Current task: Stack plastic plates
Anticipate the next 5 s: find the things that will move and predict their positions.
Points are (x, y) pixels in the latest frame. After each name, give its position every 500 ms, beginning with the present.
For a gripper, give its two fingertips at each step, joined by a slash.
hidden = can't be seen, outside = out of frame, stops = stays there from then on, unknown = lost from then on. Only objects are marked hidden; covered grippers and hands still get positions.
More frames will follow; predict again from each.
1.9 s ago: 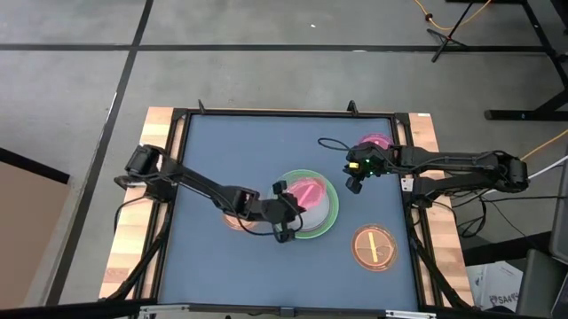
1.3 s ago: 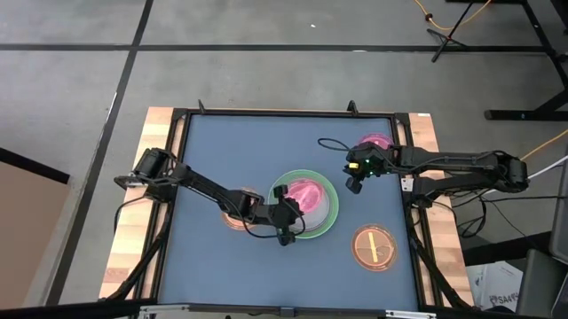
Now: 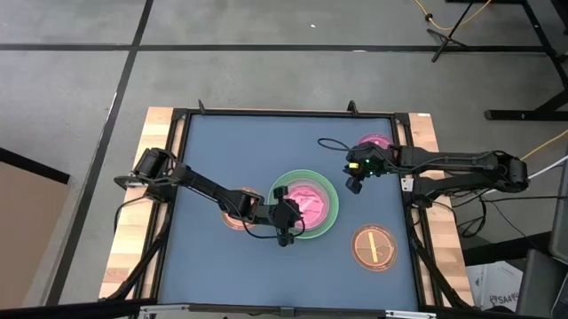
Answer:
translucent pink plate: (376, 152) (376, 152) (376, 152) (376, 152) (376, 152) (376, 151) (375, 151) (375, 151) (374, 150) (374, 149) (363, 151)
robot's left gripper: (303, 214)/(303, 218) (303, 214)/(304, 216) (298, 209)/(298, 211) (291, 205)/(292, 207) (291, 205)/(292, 207) (291, 205)/(292, 207) (291, 205)/(292, 207) (291, 205)/(292, 207) (291, 205)/(292, 207) (281, 197)/(281, 199) (255, 188)/(256, 190)
robot's right gripper: (344, 170)/(345, 168) (344, 171)/(345, 168) (345, 164)/(350, 159) (356, 154)/(362, 150) (363, 156)/(370, 152) (359, 164)/(365, 160) (360, 164)/(366, 160) (362, 165)/(368, 161) (363, 164)/(366, 162) (360, 164)/(361, 163) (354, 164)/(354, 164)

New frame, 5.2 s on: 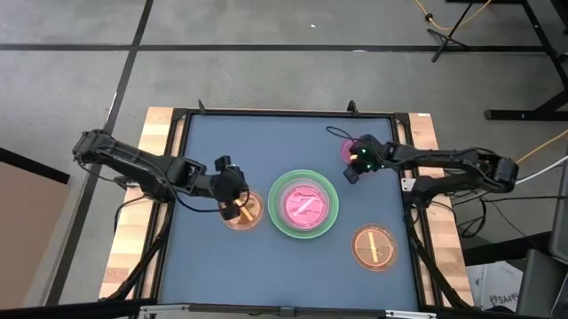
translucent pink plate: (359, 152) (336, 159) (318, 172) (307, 192) (304, 200) stops
robot's left gripper: (249, 187)/(249, 189) (240, 192)/(240, 193) (244, 193)/(244, 195) (244, 193)/(245, 194) (244, 193)/(245, 194) (244, 193)/(245, 194) (244, 193)/(245, 194) (244, 193)/(245, 194) (244, 189)/(245, 190) (244, 182)/(246, 185) (233, 174)/(237, 181)
robot's right gripper: (348, 166)/(348, 166) (331, 169)/(331, 169) (320, 184)/(320, 184) (317, 206)/(317, 206) (313, 215)/(313, 215) (313, 217)/(313, 217) stops

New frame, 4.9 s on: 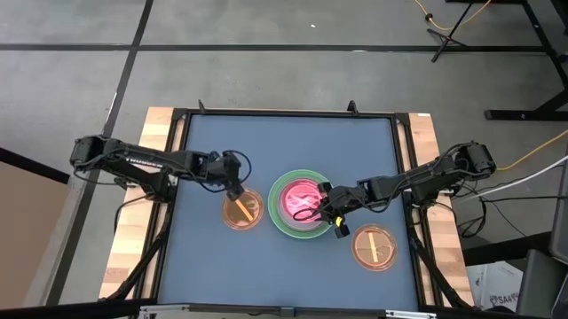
translucent orange plate: (242, 209) (242, 209) (242, 209) (242, 209) (242, 209) (243, 210) (247, 211) (252, 219) (267, 219) (285, 204) (300, 195)
robot's left gripper: (236, 174)/(241, 180) (227, 181)/(231, 187) (224, 193)/(229, 198) (227, 194)/(231, 199) (227, 196)/(231, 200) (230, 199)/(230, 199) (234, 198)/(234, 198) (242, 202)/(242, 202) (253, 205)/(253, 205) (267, 188)/(267, 188) (281, 188)/(281, 188)
robot's right gripper: (315, 219)/(313, 215) (315, 219)/(313, 215) (315, 219)/(313, 215) (315, 219)/(313, 215) (315, 219)/(313, 215) (315, 219)/(313, 214) (324, 216)/(322, 211) (338, 211)/(336, 206) (345, 204)/(344, 199) stops

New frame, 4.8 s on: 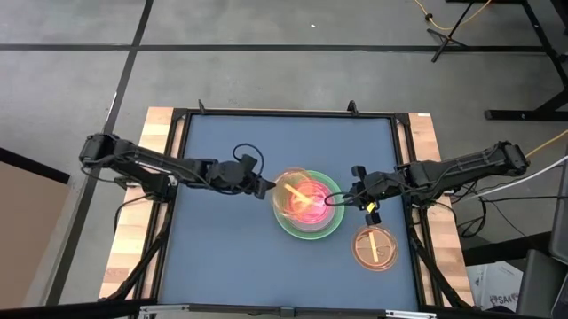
translucent orange plate: (296, 192) (306, 198) (311, 202) stops
robot's left gripper: (275, 185)/(275, 185) (288, 195)/(288, 195) (292, 197)/(292, 197) (294, 197)/(294, 197) (291, 198)/(291, 198) (291, 197)/(291, 197) (290, 196)/(292, 197) (290, 197)/(292, 198) (291, 197)/(293, 198) (288, 196)/(290, 197) (288, 192)/(290, 193)

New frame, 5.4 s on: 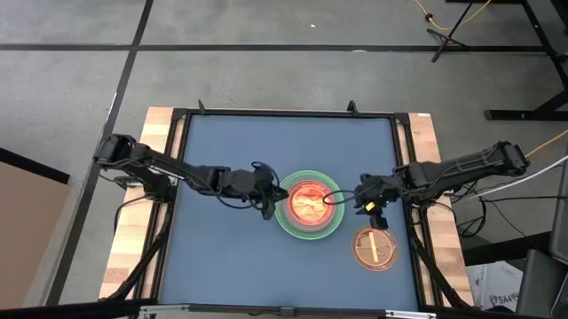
translucent orange plate: (374, 247) (374, 247) (374, 247) (374, 247) (374, 247) (374, 246) (371, 246) (365, 247) (360, 248) (345, 235) (328, 219)
robot's right gripper: (356, 214)/(355, 209) (364, 223)/(363, 218) (364, 227)/(363, 222) (366, 228)/(365, 224) (367, 229)/(366, 225) (367, 229)/(367, 225) (367, 226)/(367, 226) (366, 227)/(366, 226) (359, 227)/(359, 227) (350, 226)/(350, 226) (338, 214)/(338, 214)

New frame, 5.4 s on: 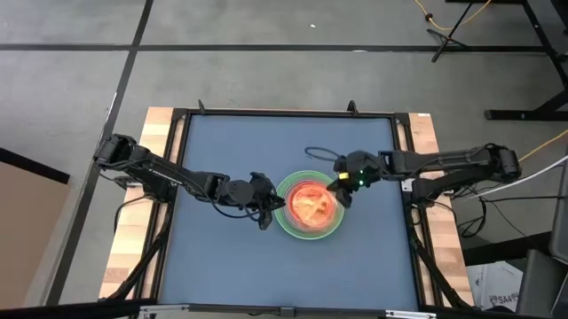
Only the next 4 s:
robot's left gripper: (285, 201)/(286, 204) (285, 201)/(285, 204) (285, 201)/(286, 204) (285, 201)/(286, 204) (285, 201)/(286, 204) (285, 201)/(285, 204) (285, 201)/(285, 204) (286, 200)/(287, 203) (286, 183)/(286, 186)
robot's right gripper: (328, 190)/(328, 190) (322, 182)/(322, 182) (322, 185)/(322, 185) (321, 185)/(321, 185) (320, 186)/(321, 184) (320, 187)/(322, 184) (325, 188)/(327, 185) (323, 188)/(325, 185) (314, 184)/(315, 180)

